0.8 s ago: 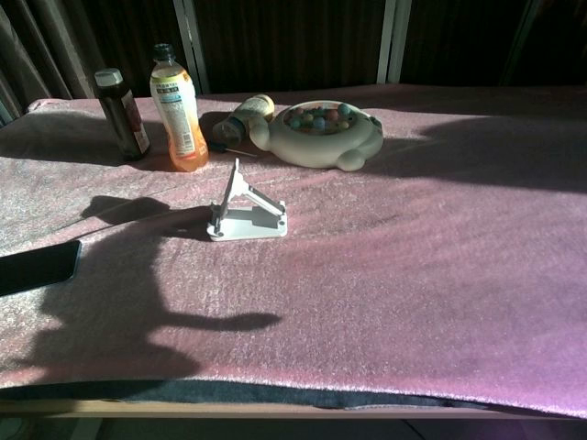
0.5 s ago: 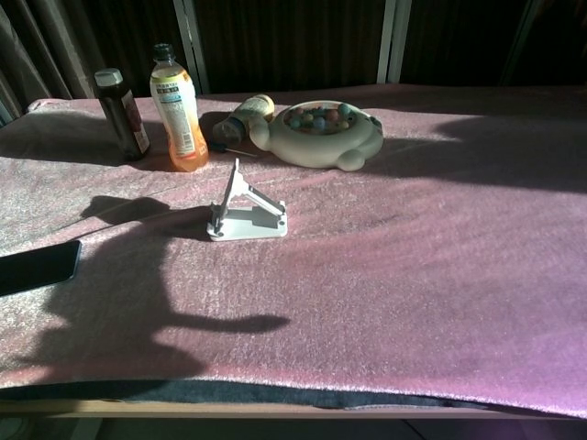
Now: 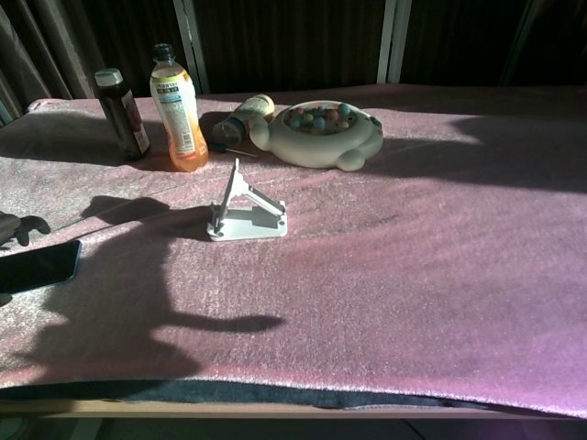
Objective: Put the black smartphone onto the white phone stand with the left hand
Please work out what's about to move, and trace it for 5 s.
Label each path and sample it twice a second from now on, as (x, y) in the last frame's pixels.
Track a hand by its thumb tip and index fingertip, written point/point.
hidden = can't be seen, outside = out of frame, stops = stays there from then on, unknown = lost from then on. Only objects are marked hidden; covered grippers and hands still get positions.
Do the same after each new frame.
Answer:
black smartphone with blue back: (28, 269) (28, 269) (26, 270) (25, 270) (29, 264) (35, 196) (81, 117) (147, 97) (172, 127) (185, 151) (195, 156)
left robot hand: (10, 298)/(48, 230) (24, 297)/(55, 242) (23, 295)/(54, 244) (23, 294)/(53, 245) (24, 288)/(60, 239) (34, 216)/(61, 156) (79, 129)/(79, 59) (143, 103)/(127, 38) (171, 134)/(162, 73) (184, 157)/(178, 102) (195, 162)/(188, 107)

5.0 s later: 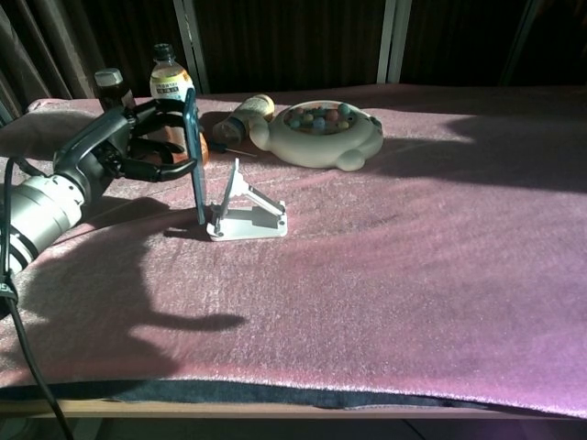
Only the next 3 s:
black smartphone with blue back: (195, 156) (203, 162) (210, 168) (214, 171) (222, 170) (228, 171) (228, 171)
left robot hand: (195, 162)/(188, 107) (203, 167)/(197, 114) (211, 175)/(205, 121) (215, 178)/(211, 125) (214, 172)/(216, 118) (188, 161)/(182, 82) outside

